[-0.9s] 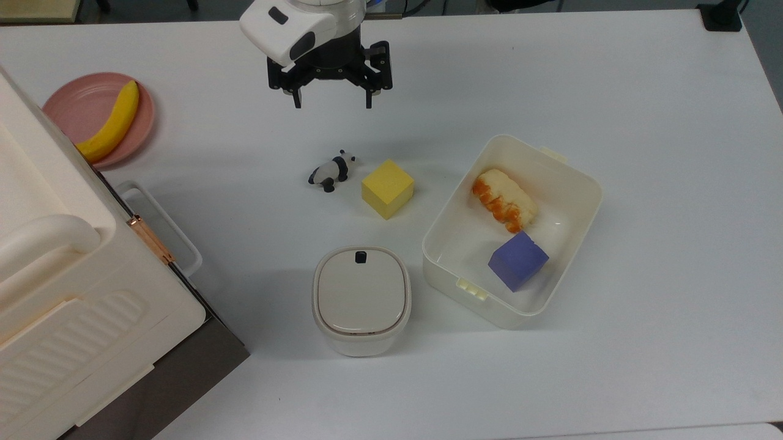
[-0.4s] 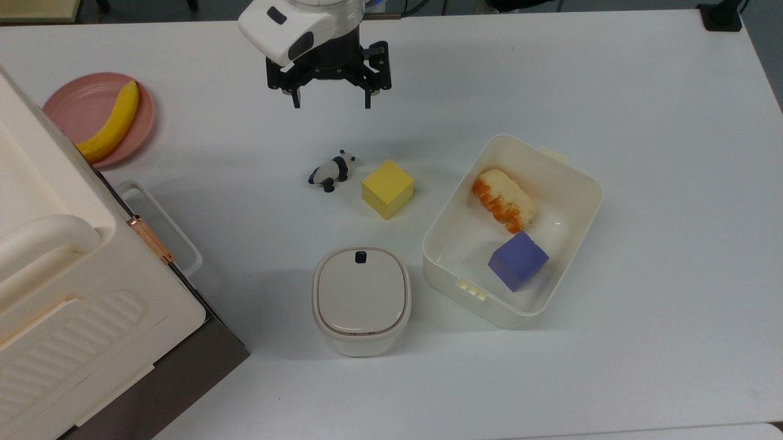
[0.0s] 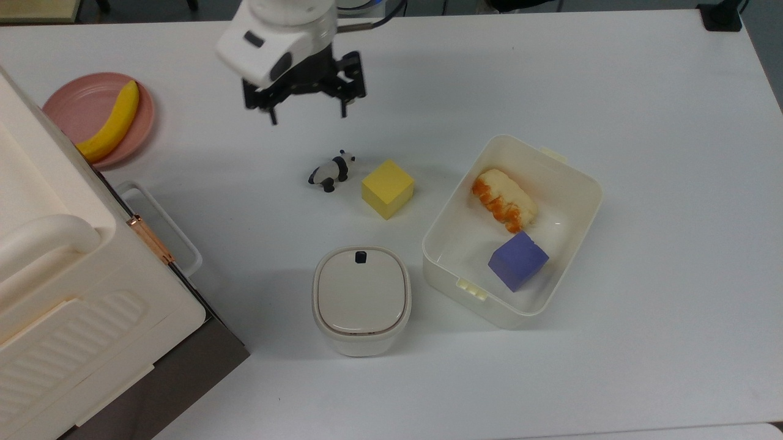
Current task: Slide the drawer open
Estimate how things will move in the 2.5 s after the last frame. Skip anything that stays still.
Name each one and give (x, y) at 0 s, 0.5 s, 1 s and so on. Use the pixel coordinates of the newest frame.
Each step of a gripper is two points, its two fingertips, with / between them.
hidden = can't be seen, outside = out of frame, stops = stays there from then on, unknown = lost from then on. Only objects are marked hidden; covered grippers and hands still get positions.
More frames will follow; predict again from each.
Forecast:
dark brown drawer with white handle: (147, 236) (147, 236) (147, 236) (157, 229) (172, 219) (172, 219)
gripper: (276, 122)/(340, 115) (196, 193)/(258, 186) (155, 220)/(216, 215) (171, 220)/(228, 207) (234, 184)/(283, 160) (296, 140)/(344, 112)

